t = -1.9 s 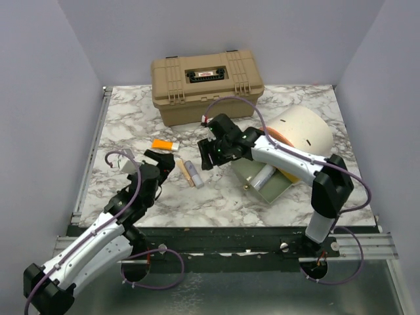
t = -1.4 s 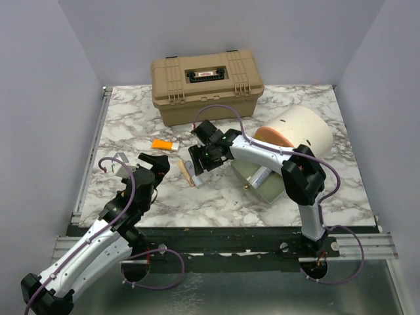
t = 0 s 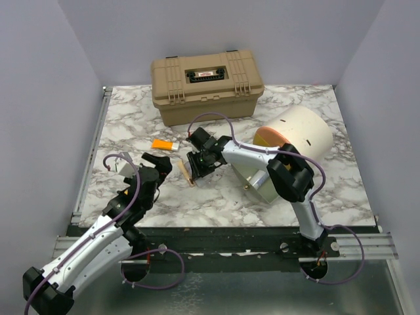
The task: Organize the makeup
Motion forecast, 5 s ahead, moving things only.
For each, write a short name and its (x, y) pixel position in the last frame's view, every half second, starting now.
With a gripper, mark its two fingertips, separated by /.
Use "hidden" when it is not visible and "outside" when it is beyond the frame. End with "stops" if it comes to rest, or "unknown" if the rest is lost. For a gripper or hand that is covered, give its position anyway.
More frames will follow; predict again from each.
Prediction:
lavender tube: (194, 174) (198, 172) (214, 161) (241, 160) (252, 173) (255, 174) (256, 176) (257, 175) stops
robot's left gripper: (154, 172)/(167, 157) (155, 172)/(168, 158) (156, 173)/(168, 158) (157, 174)/(170, 159) (159, 172)/(173, 158) (161, 171)/(173, 156) (164, 172)/(176, 157) (163, 171)/(175, 157) (163, 172)/(176, 157) (161, 169)/(175, 154) (149, 166)/(164, 152)
robot's right gripper: (195, 180)/(200, 177) (200, 180)/(205, 177) (212, 169)/(218, 168) (238, 163)/(245, 162) (248, 166)/(255, 166) (252, 168)/(259, 168) (254, 169)/(260, 169) (250, 169)/(260, 169) (240, 163)/(256, 162) (214, 168)/(226, 164) (195, 161)/(208, 157)

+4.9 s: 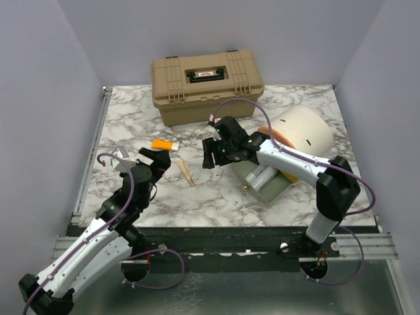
orange tube with white cap: (165, 144) (165, 144) (165, 144) (165, 145) (168, 146) (186, 153) (206, 166) (208, 171) (209, 167) (217, 159) (240, 165)
robot's left gripper: (152, 165)/(166, 151) (143, 162)/(159, 149) (138, 167)/(152, 153) (138, 169)/(151, 154) (140, 170)/(152, 154) (147, 172)/(161, 156) (155, 172)/(171, 157) (155, 169)/(171, 154) (153, 167)/(169, 153) (154, 167)/(169, 153) (160, 167)/(177, 154)
robot's right gripper: (203, 166)/(215, 163) (182, 154)/(196, 146) (171, 152)/(180, 140) (163, 150)/(170, 139) (173, 155)/(178, 150) (192, 160)/(198, 157) (210, 176)/(216, 173) (212, 182)/(220, 177) (210, 177)/(216, 174) (217, 167)/(224, 164) (239, 169)/(247, 168)

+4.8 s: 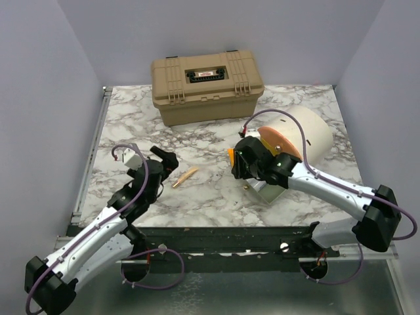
orange tube with white cap: (234, 162) (247, 169) hidden (251, 166) (251, 166) (251, 166) hidden (252, 172) stops
robot's left gripper: (157, 167)/(173, 154) (164, 167)/(181, 154) (166, 165)/(184, 153) (167, 164)/(184, 152) (166, 163)/(184, 151) (164, 163)/(183, 151) (162, 162)/(182, 152) (164, 163)/(185, 154) (167, 167)/(188, 160) stops
robot's right gripper: (234, 170)/(242, 169) (248, 174)/(257, 174) (250, 174)/(258, 173) (254, 172)/(262, 171) (252, 173)/(260, 172) (251, 173)/(259, 173) (252, 174)/(260, 174) (248, 169)/(262, 170) (248, 169)/(258, 169) (243, 162)/(246, 161) (245, 163)/(248, 163)

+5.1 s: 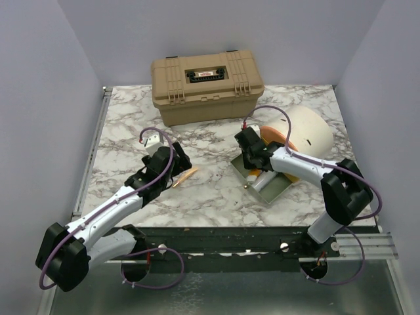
beige tube with gold cap: (185, 177) (185, 177) (185, 177) (185, 177) (185, 179) (186, 179) (188, 179) (190, 183) (196, 174) (211, 171) (238, 162)
robot's left gripper: (167, 166)/(187, 157) (167, 166)/(188, 157) (159, 162)/(179, 151) (136, 165)/(153, 151) (134, 168)/(153, 154) (133, 168)/(152, 154) (135, 168)/(154, 154) (137, 168)/(156, 154) (142, 168)/(161, 155) (150, 167)/(169, 155) (154, 165)/(174, 154)
robot's right gripper: (249, 163)/(251, 162) (242, 151)/(248, 150) (208, 161)/(215, 159) (185, 175)/(195, 175) (184, 172)/(194, 173) (185, 174)/(192, 174) (184, 177)/(189, 177) (188, 181)/(190, 180) (194, 172)/(196, 171) (209, 167)/(211, 167) (239, 158)/(241, 159)

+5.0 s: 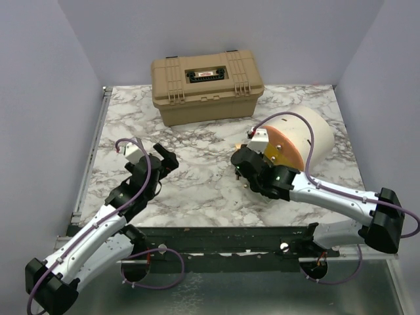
lavender tube: hidden (257, 173) (257, 173) (257, 173) (257, 173) (257, 173) (257, 173) (257, 173) (257, 173) (263, 170) (269, 166)
orange tube with white cap: hidden (253, 168) (253, 168) (253, 168) (253, 168) (253, 168) (253, 168) (253, 168) (253, 168) (258, 165) (264, 161)
beige tube with gold cap: (238, 162) (254, 161) (257, 167) (258, 172) (259, 173) (259, 173) (259, 173) (259, 173) (259, 173) (265, 169) (270, 165)
gray-green organizer drawer: (264, 175) (264, 175) (264, 175) (264, 175) (264, 175) (264, 175) (264, 175) (264, 175) (264, 175) (270, 171) (278, 165)
robot's left gripper: (154, 165)/(174, 154) (155, 165)/(174, 153) (153, 163)/(172, 151) (159, 166)/(178, 155) (170, 165)/(190, 157) (196, 164)/(214, 161) (227, 179)/(244, 183) (236, 186)/(250, 191) (244, 185)/(250, 187) (250, 183)/(255, 185) (260, 173)/(264, 175)
robot's right gripper: (238, 158)/(241, 158) (252, 156)/(254, 157) (258, 163)/(260, 163) (257, 165)/(266, 167) (254, 165)/(254, 165) (243, 129)/(247, 129) (295, 91)/(320, 96) (311, 99)/(329, 109) (300, 107)/(317, 115) (298, 109)/(315, 115) (297, 111)/(313, 116)

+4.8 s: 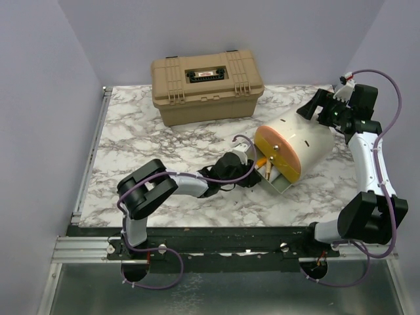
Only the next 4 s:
gray-green organizer drawer: (275, 167) (283, 162) (285, 160) stops
robot's left gripper: (256, 177)/(261, 178) (264, 170)/(269, 172) (268, 170)/(278, 175) (268, 170)/(280, 176) (264, 168)/(275, 176) (266, 164)/(276, 176) (260, 162)/(270, 176) (229, 149)/(247, 163) (158, 123)/(183, 120)
robot's right gripper: (297, 111)/(314, 116) (296, 112)/(311, 117) (295, 113)/(310, 117) (295, 112)/(310, 116) (294, 112)/(309, 118) (295, 111)/(309, 118) (296, 105)/(312, 114) (301, 95)/(320, 100) (298, 104)/(316, 104)

